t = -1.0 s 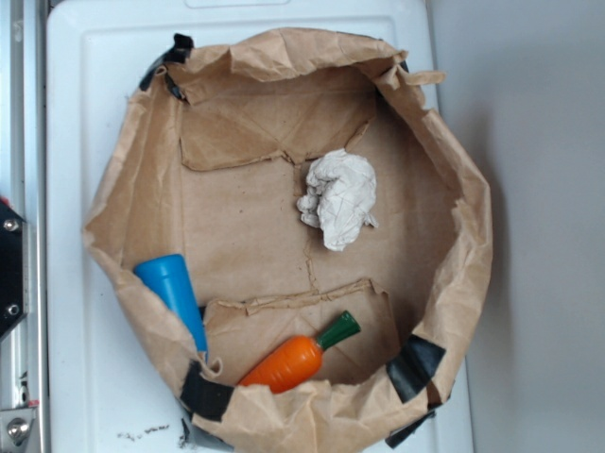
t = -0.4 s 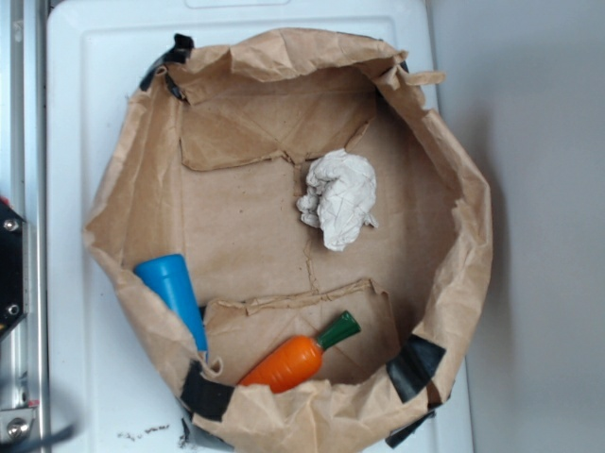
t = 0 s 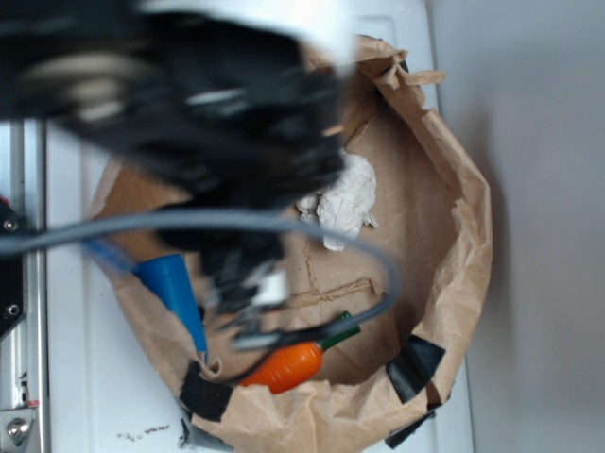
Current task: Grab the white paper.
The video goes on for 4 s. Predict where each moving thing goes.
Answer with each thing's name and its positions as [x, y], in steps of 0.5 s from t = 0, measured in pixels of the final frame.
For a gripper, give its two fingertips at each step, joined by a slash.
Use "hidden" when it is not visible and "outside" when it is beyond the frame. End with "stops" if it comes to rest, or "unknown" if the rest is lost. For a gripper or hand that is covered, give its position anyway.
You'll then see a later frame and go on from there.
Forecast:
black robot gripper: [253, 291]/[267, 160] [274, 267]/[288, 146] [293, 252]/[306, 139] [310, 249]/[318, 143] [325, 245]/[324, 146] [337, 239]/[319, 146] [350, 233]/[314, 146] [354, 258]/[322, 161] [347, 260]/[323, 173]

